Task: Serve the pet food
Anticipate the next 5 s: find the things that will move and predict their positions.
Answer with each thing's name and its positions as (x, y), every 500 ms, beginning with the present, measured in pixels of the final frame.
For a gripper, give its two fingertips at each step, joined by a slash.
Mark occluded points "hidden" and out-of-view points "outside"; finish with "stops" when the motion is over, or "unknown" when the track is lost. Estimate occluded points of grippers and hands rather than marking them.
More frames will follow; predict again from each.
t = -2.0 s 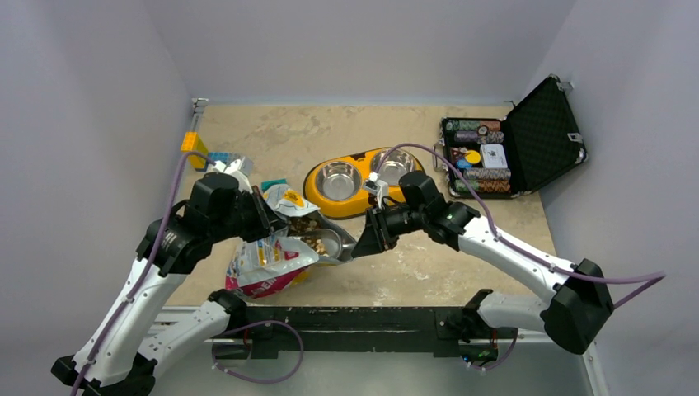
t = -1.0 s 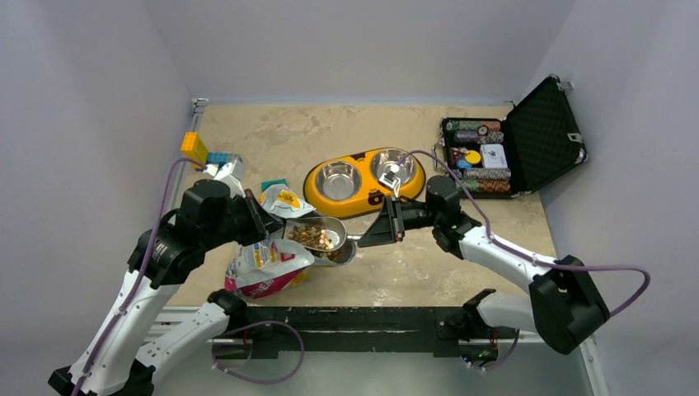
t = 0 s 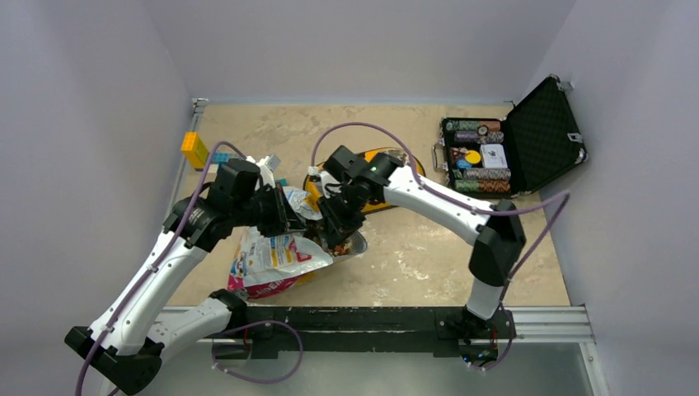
metal scoop: (315, 231) (310, 232) (311, 237) (308, 244) (304, 240) (303, 239) (304, 238) (317, 241) (332, 243) (341, 238) (350, 190)
robot's left gripper: (307, 227)/(307, 227) (305, 227)/(305, 227) (279, 229)/(279, 229) (270, 233)/(270, 233) (268, 233)/(268, 233) stops
robot's right gripper: (331, 245)/(336, 242) (318, 249)/(322, 248) (345, 247)/(346, 246) (349, 255)/(350, 255) (346, 248)/(346, 249) (338, 248)/(339, 250) (341, 245)/(342, 247) (356, 252)/(356, 252) (372, 259)/(372, 260) (381, 256)/(381, 257) (386, 212)/(387, 213)

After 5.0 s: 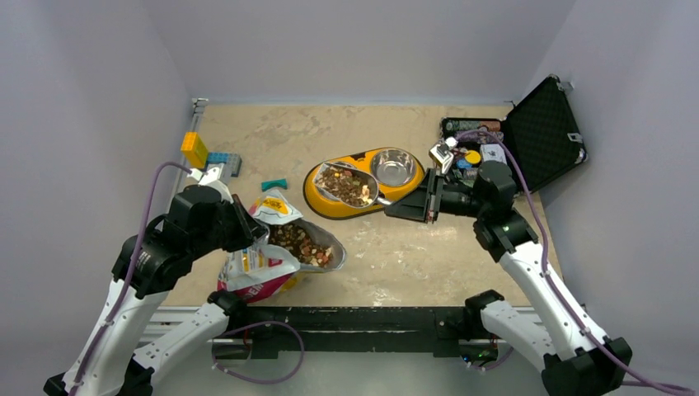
metal scoop: (351, 186) (374, 170) (397, 153) (406, 161) (414, 169) (408, 171) (401, 171) (401, 169) (402, 167) (378, 221) (359, 260)
robot's left gripper: (266, 229)/(266, 229) (269, 235)/(269, 235) (266, 237)/(266, 237) (267, 234)/(267, 234) (270, 233)/(270, 233) (272, 233)/(272, 233) (272, 234)/(272, 234) (272, 234)/(272, 234) (273, 234)/(273, 234) (289, 232)/(289, 232) (299, 236)/(299, 236)
robot's right gripper: (386, 210)/(387, 211) (399, 177)/(400, 180) (414, 170)/(415, 173) (423, 179)/(426, 183) (427, 178)/(431, 181) (411, 175)/(417, 175) (404, 169)/(409, 168) (409, 170)/(415, 168) (413, 170)/(420, 169) (403, 246)/(407, 243) (382, 267)/(386, 265)

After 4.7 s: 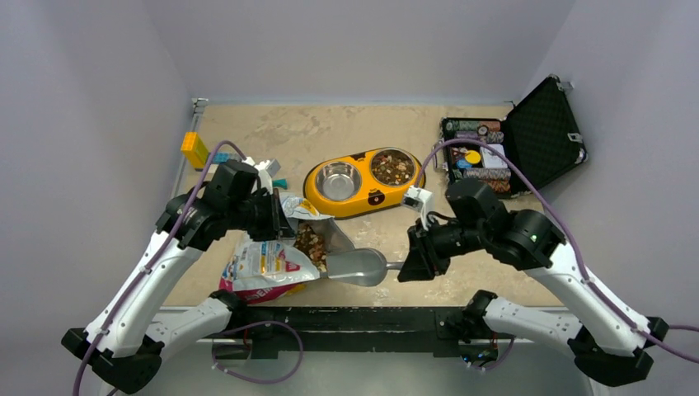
metal scoop: (360, 267) (357, 253) (350, 242) (330, 243) (314, 241) (308, 240) (319, 245) (324, 244) (330, 235) (336, 226) (342, 195)
robot's left gripper: (295, 234)/(295, 234) (303, 239)/(303, 239) (305, 239)/(305, 239) (311, 238)/(311, 238) (306, 234)/(306, 234) (296, 232)/(296, 232) (279, 232)/(279, 232) (274, 233)/(274, 233) (268, 227)/(268, 227) (259, 220)/(259, 220) (247, 221)/(247, 221)
robot's right gripper: (398, 275)/(401, 272) (370, 256)/(375, 253) (372, 250)/(377, 247) (341, 252)/(346, 249) (305, 250)/(308, 249) (322, 251)/(325, 250) (352, 250)/(354, 250) (364, 252)/(365, 252) (371, 246)/(371, 246) (377, 242)/(378, 242) (380, 211)/(381, 212)

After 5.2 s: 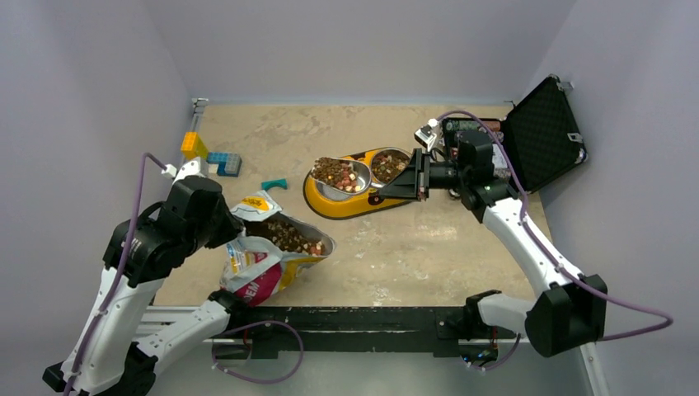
metal scoop: (345, 176) (354, 173) (367, 173) (351, 178) (348, 181) (352, 177) (369, 175) (365, 216) (333, 232) (309, 227) (304, 231)
robot's left gripper: (239, 224)/(239, 224) (222, 227)/(222, 227) (220, 227)/(220, 227) (225, 226)/(225, 226) (227, 226)/(227, 226) (237, 222)/(237, 222) (271, 220)/(271, 220) (302, 224)/(302, 224) (305, 228)/(305, 228) (306, 229)/(306, 229) (300, 230)/(300, 230)
robot's right gripper: (380, 193)/(381, 195) (380, 184)/(382, 187) (384, 182)/(388, 184) (370, 183)/(374, 184) (359, 182)/(364, 180) (363, 185)/(368, 182) (372, 181)/(377, 178) (399, 240)/(403, 236) (362, 240)/(366, 236) (321, 240)/(326, 237) (305, 245)/(308, 244)

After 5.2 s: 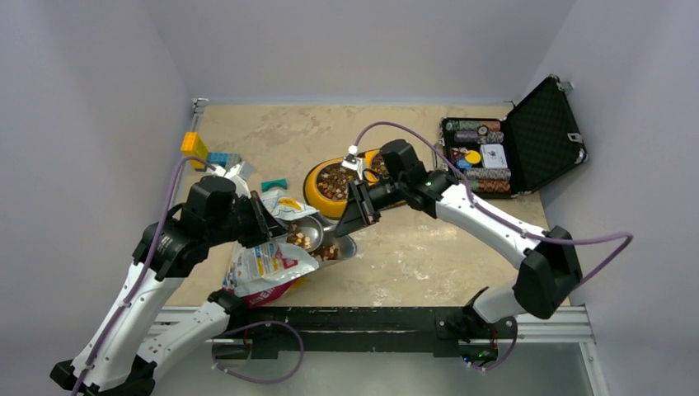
pet food bag: (284, 249) (282, 249) (281, 249) (278, 250) (274, 249) stops
metal scoop: (306, 233) (318, 236) (326, 238) (335, 232) (341, 221) (345, 204) (352, 180) (357, 164) (355, 169) stops
robot's left gripper: (288, 231)/(288, 231) (284, 230)/(284, 230) (285, 231)/(285, 231) (273, 228)/(273, 228) (260, 221)/(260, 221) (252, 217)/(252, 217) (244, 220)/(244, 220) stops
robot's right gripper: (335, 235)/(336, 235) (353, 249)/(354, 249) (366, 242)/(367, 243) (372, 241)/(373, 241) (382, 236)/(383, 236) (383, 213)/(383, 214) (386, 179)/(387, 180) (386, 173)/(389, 175) (385, 179)/(389, 180) (368, 183)/(373, 182) (364, 179)/(369, 176)

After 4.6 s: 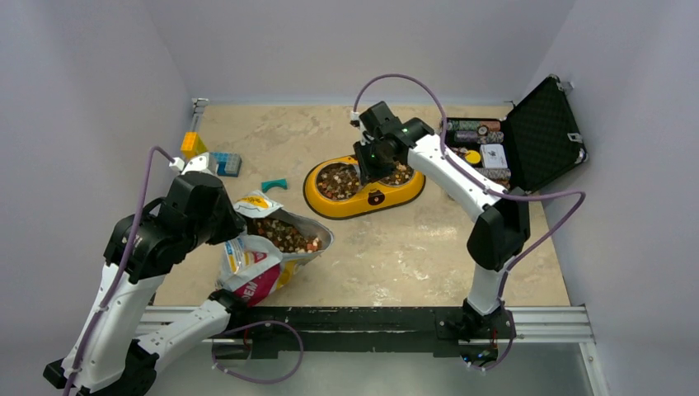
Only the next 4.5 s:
pet food bag: (269, 247) (269, 247) (270, 248) (273, 249) (277, 250) (282, 250) (286, 248) (285, 248) (283, 249) (279, 252)
metal scoop: (353, 175) (356, 172) (359, 170) (350, 197) (341, 225) (326, 234) (314, 231) (303, 232) (304, 240) (314, 245)
robot's left gripper: (242, 222)/(242, 222) (244, 222)/(244, 222) (250, 221)/(250, 221) (286, 223)/(286, 223) (298, 227)/(298, 227) (305, 230)/(305, 230) (311, 230)/(311, 230) (303, 228)/(303, 228) (282, 230)/(282, 230) (271, 234)/(271, 234)
robot's right gripper: (364, 183)/(370, 181) (364, 176)/(369, 173) (368, 174)/(374, 171) (389, 203)/(394, 200) (372, 251)/(376, 247) (346, 238)/(351, 235) (317, 246)/(322, 243) (298, 252)/(302, 251) (330, 247)/(331, 247) (349, 257)/(351, 258)

